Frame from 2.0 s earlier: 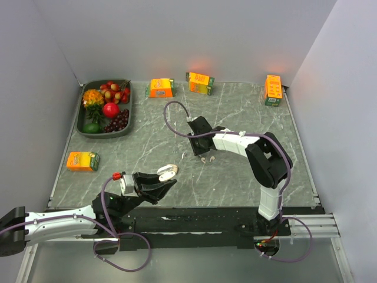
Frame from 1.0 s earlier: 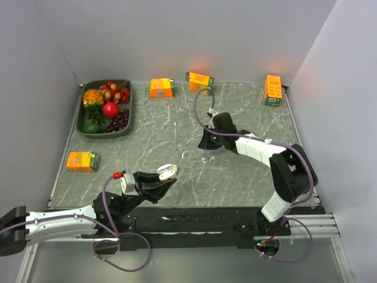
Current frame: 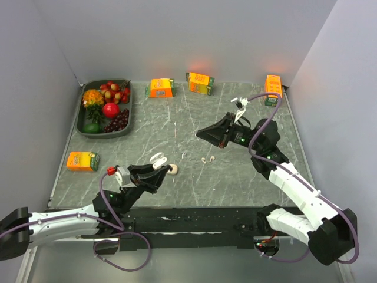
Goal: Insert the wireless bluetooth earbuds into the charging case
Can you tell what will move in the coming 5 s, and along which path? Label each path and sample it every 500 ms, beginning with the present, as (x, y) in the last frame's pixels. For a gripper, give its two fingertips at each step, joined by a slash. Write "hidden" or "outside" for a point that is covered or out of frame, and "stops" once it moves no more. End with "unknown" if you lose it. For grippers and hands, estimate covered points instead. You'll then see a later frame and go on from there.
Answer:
white charging case: (158, 160) (163, 163) (168, 166) (170, 169) (172, 171) (172, 168) (172, 162) (173, 158) stops
white earbud: (196, 135) (193, 143) (190, 152) (180, 161) (171, 168) (172, 166) (175, 161) (175, 158) (174, 158) (173, 158) hidden
robot's left gripper: (166, 161)/(169, 165) (172, 165)/(175, 169) (175, 167)/(178, 171) (178, 171)/(181, 175) (179, 171)/(181, 176) (179, 169)/(182, 173) (179, 162)/(182, 166) (181, 159)/(184, 163) stops
robot's right gripper: (197, 132)/(197, 132) (198, 134)/(198, 134) (196, 145)/(196, 144) (179, 162)/(179, 161) (171, 166)/(170, 165) (173, 164)/(172, 163) (177, 158)/(177, 157) (177, 155)/(177, 154) (175, 154)/(176, 153) (174, 154)/(174, 154) (172, 155)/(172, 154)

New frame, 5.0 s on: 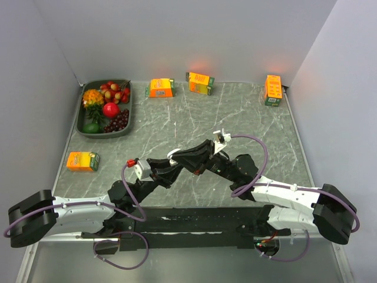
robot's right gripper: (172, 155)/(172, 154) (172, 155)/(172, 155) (172, 157)/(173, 156) (174, 158)/(174, 157) (174, 159)/(175, 157) (173, 161)/(174, 156) (174, 161)/(177, 155) (180, 158)/(183, 152) (179, 158)/(182, 152) (187, 154)/(190, 150) (182, 156)/(182, 156)

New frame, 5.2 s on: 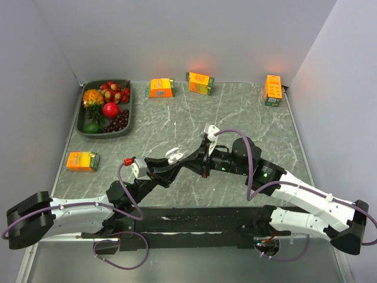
white charging case: (174, 155) (174, 155) (173, 155) (173, 155) (172, 156) (171, 156) (169, 157) (162, 158) (157, 158) stops
white earbud: (173, 159) (172, 159) (171, 159) (171, 159) (170, 159) (169, 160) (167, 161) (161, 162) (155, 163) stops
robot's left gripper: (181, 157)/(184, 161) (181, 157)/(184, 161) (181, 157)/(184, 161) (180, 157)/(183, 161) (180, 157)/(183, 161) (180, 157)/(183, 161) (175, 158)/(178, 162) (165, 159)/(168, 163) (164, 159)/(167, 163) stops
robot's right gripper: (179, 162)/(179, 162) (174, 163)/(174, 163) (172, 163)/(172, 163) (172, 160)/(172, 160) (173, 158)/(173, 158) (180, 152)/(180, 152) (193, 148)/(205, 144) (188, 146)/(205, 144) (182, 139)/(190, 138) (183, 152)/(191, 151) (181, 152)/(188, 151)

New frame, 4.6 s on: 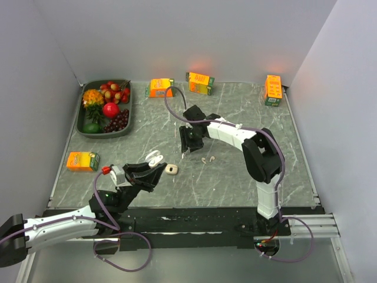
white charging case: (154, 158) (154, 158) (154, 158) (154, 158) (155, 158) (158, 159) (161, 159) (164, 159) (165, 159) stops
white earbud: (153, 162) (153, 162) (153, 162) (153, 162) (154, 162) (157, 163) (160, 162) (162, 162) (164, 162) stops
white earbud: (184, 155) (184, 155) (184, 155) (185, 155) (188, 150) (191, 135) (187, 140) (184, 146) (181, 150) (177, 154) (174, 157)
robot's left gripper: (163, 159)/(166, 162) (162, 159)/(165, 162) (162, 159)/(165, 162) (162, 159)/(165, 162) (163, 159)/(166, 163) (166, 159)/(169, 163) (169, 159)/(172, 163) (170, 159)/(173, 163) (173, 160)/(176, 164) stops
robot's right gripper: (182, 152)/(190, 151) (181, 152)/(188, 152) (181, 153)/(187, 153) (183, 154)/(185, 153) (188, 149)/(190, 149) (192, 126)/(194, 125) (188, 135)/(190, 133) (183, 151)/(184, 149) (178, 149)/(180, 147) (175, 154)/(177, 152) (172, 157)/(174, 155)

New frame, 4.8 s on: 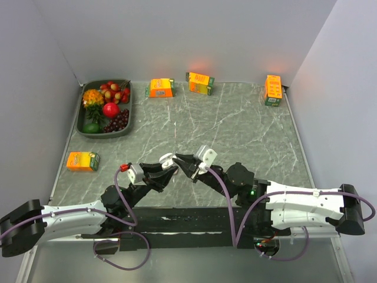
robot's right gripper: (173, 157)/(174, 155) (171, 158)/(173, 156) (173, 156)/(174, 154) (173, 155)/(174, 153) (174, 156)/(175, 154) (174, 159)/(178, 154) (172, 158)/(182, 146) (176, 148)/(193, 133) (185, 154)/(202, 141) (181, 157)/(197, 144) (182, 156)/(198, 143)

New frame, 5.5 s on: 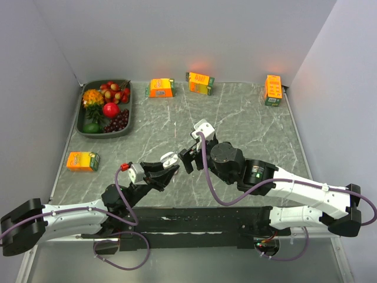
robot's right gripper: (179, 154)/(195, 140) (176, 155)/(193, 141) (174, 158)/(191, 142) (181, 151)/(199, 138) (180, 155)/(196, 141) (179, 156)/(196, 143) (177, 161)/(193, 146) (175, 161)/(191, 146) (178, 158)/(194, 143) stops

